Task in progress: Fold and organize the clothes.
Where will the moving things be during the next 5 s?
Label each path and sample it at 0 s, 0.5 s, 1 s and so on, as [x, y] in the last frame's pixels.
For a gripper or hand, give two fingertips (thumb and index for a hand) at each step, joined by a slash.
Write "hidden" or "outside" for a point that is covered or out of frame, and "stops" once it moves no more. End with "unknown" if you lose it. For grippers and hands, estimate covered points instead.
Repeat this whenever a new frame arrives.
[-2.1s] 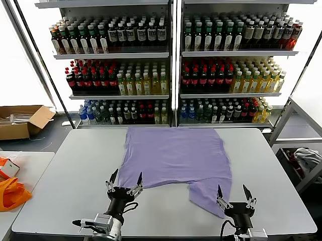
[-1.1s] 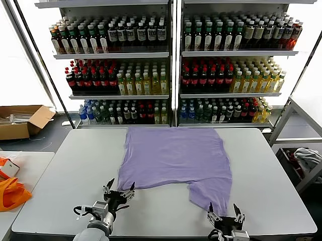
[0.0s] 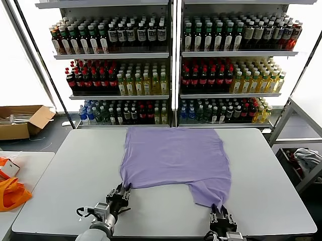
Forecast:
purple T-shirt: [178, 161] [178, 161] [177, 159] [176, 151] stops
robot's left gripper: [127, 184]/[131, 185] [128, 182]/[129, 182] [128, 164]/[129, 164] [129, 150]/[130, 150] [129, 147]/[130, 147] [124, 148]/[134, 148] [117, 153]/[135, 154] [114, 153]/[132, 153] [116, 155]/[131, 156] [123, 160]/[127, 161] [125, 164]/[126, 164]
robot's right gripper: [220, 210]/[216, 210] [221, 199]/[219, 199] [223, 175]/[222, 175] [222, 154]/[221, 154] [217, 148]/[215, 148] [225, 151]/[212, 150] [241, 160]/[221, 156] [241, 165]/[222, 161] [236, 168]/[219, 165] [228, 169]/[222, 168] [226, 171]/[224, 171]

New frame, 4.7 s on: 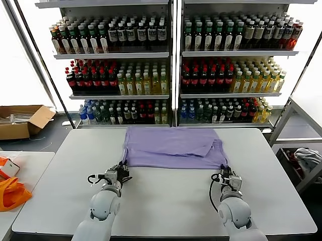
purple T-shirt: [175, 148] [175, 150] [176, 157] [179, 167] [179, 177] [180, 184] stops
robot's left gripper: [125, 162]/[126, 162] [126, 165]/[127, 165] [124, 168]/[125, 168] [118, 181]/[119, 182] [116, 197]/[117, 197] [116, 199]/[118, 199] [110, 190]/[124, 191] [102, 179]/[124, 182] [105, 166]/[125, 171] [111, 154]/[129, 158] [118, 151]/[135, 154]
robot's right gripper: [226, 170]/[224, 169] [225, 171]/[224, 171] [229, 173]/[228, 173] [239, 194]/[237, 193] [240, 208]/[238, 208] [242, 210]/[236, 209] [250, 200]/[229, 199] [249, 178]/[225, 178] [243, 157]/[222, 158] [233, 142]/[215, 142] [221, 137]/[205, 136]

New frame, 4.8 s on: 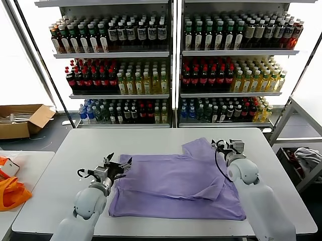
purple T-shirt: [180, 184] [180, 184] [180, 184] [180, 184] [180, 184] [180, 184] [180, 184] [179, 183] [178, 186] [177, 190] [177, 192]
robot's left gripper: [116, 152]/[133, 156] [118, 150]/[135, 153] [119, 152]/[135, 155] [118, 154]/[135, 157] [123, 156]/[132, 157] [130, 158]/[131, 158] [131, 155]/[131, 155] [127, 152]/[128, 152] [128, 160]/[129, 160] [125, 163]/[126, 164] [126, 169]/[127, 169]
robot's right gripper: [226, 139]/[209, 139] [217, 136]/[201, 135] [213, 140]/[197, 139] [210, 142]/[194, 142] [209, 144]/[195, 144] [207, 145]/[202, 145] [206, 140]/[205, 140] [208, 135]/[206, 135] [211, 147]/[209, 147] [219, 157]/[218, 157] [223, 166]/[221, 166]

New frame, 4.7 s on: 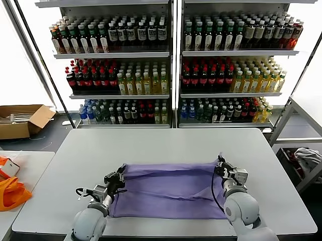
purple T-shirt: [176, 191] [177, 193] [178, 195] stops
robot's left gripper: [125, 165]/[126, 165] [125, 171]/[126, 171] [125, 177]/[126, 177] [123, 177]/[124, 178] [122, 178]/[123, 178] [120, 172]/[131, 176] [110, 169]/[131, 172] [106, 180]/[128, 180] [106, 187]/[126, 185] [112, 190]/[126, 189] [121, 191]/[123, 191]
robot's right gripper: [221, 160]/[220, 160] [224, 171]/[222, 171] [223, 181]/[222, 180] [225, 185]/[223, 185] [225, 187]/[223, 187] [232, 188]/[219, 187] [250, 178]/[228, 175] [250, 172]/[227, 169] [247, 173]/[224, 170] stops

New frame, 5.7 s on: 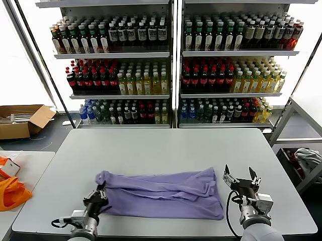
purple T-shirt: [161, 195] [88, 184] [58, 179] [82, 181] [82, 183] [85, 184] stops
human hand: outside [307, 141]/[313, 134] outside outside outside outside outside outside outside [308, 172]/[311, 167] [301, 176]/[304, 171]
robot's left gripper: [99, 179]/[100, 179] [26, 157]/[27, 157] [15, 152]/[17, 152] [70, 157]/[71, 156] [94, 165]/[95, 165] [105, 169]/[106, 169] [110, 175]/[122, 175] [108, 166]/[126, 162] [61, 163]/[84, 162] [48, 170]/[71, 168] [52, 176]/[72, 172]
robot's right gripper: [248, 169]/[226, 166] [246, 167]/[224, 165] [247, 170]/[224, 167] [245, 173]/[221, 170] [244, 176]/[221, 173] [242, 178]/[219, 176] [242, 179]/[219, 177] [241, 179]/[218, 176] stops

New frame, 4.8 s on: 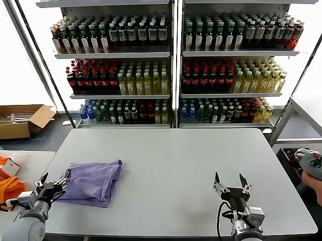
purple T-shirt: [86, 184] [86, 184] [87, 184] [82, 183] [77, 183] [72, 182] [75, 180] [78, 178] [97, 177] [108, 179] [109, 179]
human hand: [303, 174]/[306, 170] [298, 178]/[301, 173] [298, 178]/[301, 173] [301, 171]/[305, 165] [305, 163]/[309, 158] [308, 156]/[313, 151] outside outside outside outside outside
robot's left gripper: [49, 173]/[70, 170] [53, 178]/[72, 173] [57, 180]/[74, 174] [63, 179]/[72, 176] [66, 179]/[67, 178] [44, 169]/[45, 168] [5, 145]/[7, 144] [87, 163]/[89, 163] [117, 160]/[121, 161] [116, 153]/[131, 155] [97, 160]/[118, 161]
robot's right gripper: [239, 176]/[216, 174] [239, 177]/[216, 175] [238, 178]/[215, 176] [238, 178]/[215, 177] [238, 178]/[215, 176] [237, 176]/[215, 174] [234, 176]/[212, 174] [236, 181]/[214, 179] [233, 184]/[211, 182] [221, 183]/[200, 180] [177, 181]/[159, 177]

